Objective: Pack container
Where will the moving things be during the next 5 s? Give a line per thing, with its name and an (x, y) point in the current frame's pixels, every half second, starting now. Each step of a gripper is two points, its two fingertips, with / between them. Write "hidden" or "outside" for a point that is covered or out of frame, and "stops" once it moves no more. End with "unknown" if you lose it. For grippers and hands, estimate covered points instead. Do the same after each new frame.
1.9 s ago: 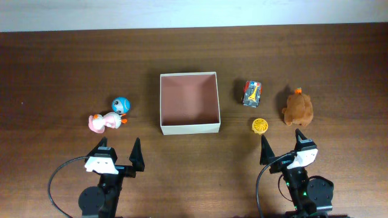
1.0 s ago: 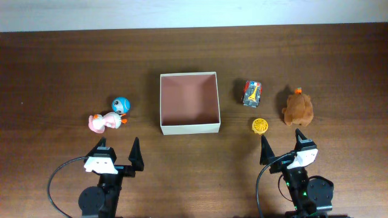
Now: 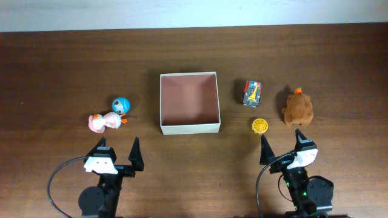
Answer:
robot's right gripper: (264, 136)/(294, 131) (264, 136)/(294, 131) (264, 136)/(294, 131) (264, 136)/(294, 131) (266, 135)/(296, 131) (263, 137)/(293, 130) (249, 74)/(276, 73) (240, 81)/(262, 88) (240, 85)/(266, 88) (241, 90)/(265, 96) (242, 90)/(264, 95)

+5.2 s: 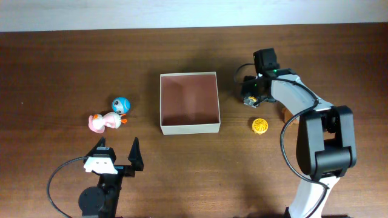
red and grey toy truck: (252, 94) (254, 91) (253, 81) (222, 69) (184, 87) (176, 93) (174, 93) (171, 97) stops
robot's right gripper: (247, 90)/(265, 94) (249, 92)/(260, 94) (243, 78)/(255, 79) (208, 67)/(218, 65) (173, 87)/(185, 84) (168, 90)/(181, 88) (167, 91)/(180, 90) (161, 91)/(182, 89) (160, 90)/(182, 85) (180, 89)/(194, 87) (178, 91)/(192, 89)

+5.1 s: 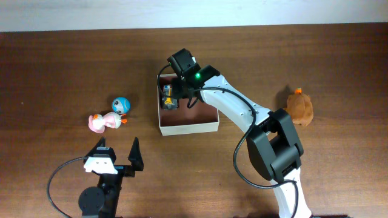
robot's right gripper: (177, 90)/(190, 88) (173, 90)/(187, 88) (180, 85)/(200, 82) (189, 96)/(207, 93) (180, 113)/(190, 111) (178, 116)/(188, 113) (177, 112)/(186, 109) (183, 112)/(194, 109) (186, 96)/(196, 94) (177, 97)/(187, 94) (183, 94)/(193, 92)

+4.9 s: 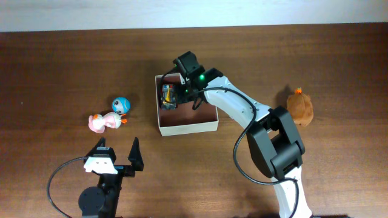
brown plush capybara: (298, 108) (298, 108) (298, 108) (298, 108) (298, 108) (298, 108) (298, 108) (295, 104) (287, 92) (279, 81) (241, 77)
robot's right gripper: (179, 95)/(190, 92) (186, 84)/(198, 81) (199, 86)/(210, 84) (202, 86)/(213, 84) (200, 64)/(224, 60) (272, 49)/(300, 55) (298, 94)/(326, 102) (290, 109)/(312, 115) (297, 112)/(304, 114) (302, 100)/(302, 100) (241, 77)/(242, 77)

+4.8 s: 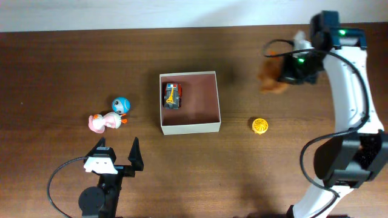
brown plush capybara: (275, 74) (207, 82) (204, 91) (201, 105) (201, 108) (201, 108) (202, 106) (203, 104) (204, 102) (206, 99) (207, 97)
white open box with pink interior: (190, 103) (190, 103) (191, 103) (192, 103) (193, 103) (193, 103) (193, 102) (194, 101) (194, 99) (197, 98) (198, 98)
robot's right gripper: (276, 79)/(276, 79) (209, 88)/(209, 88) (209, 95)/(209, 95) (202, 95)/(219, 93) (198, 97)/(213, 95) (190, 112)/(191, 112) (197, 117)/(198, 117) (200, 103)/(201, 103) (197, 101)/(198, 101) (197, 99)/(198, 99) (189, 103)/(189, 103)

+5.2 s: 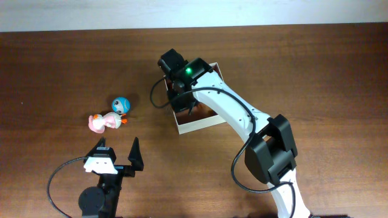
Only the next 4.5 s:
robot's right gripper: (183, 105)/(184, 105) (176, 112)/(176, 112) (167, 110)/(167, 110) (175, 107)/(175, 107) (210, 100)/(210, 100) (246, 97)/(246, 97) (238, 106)/(238, 106) (226, 109)/(226, 109) (224, 107)/(225, 107) (246, 106)/(269, 107)

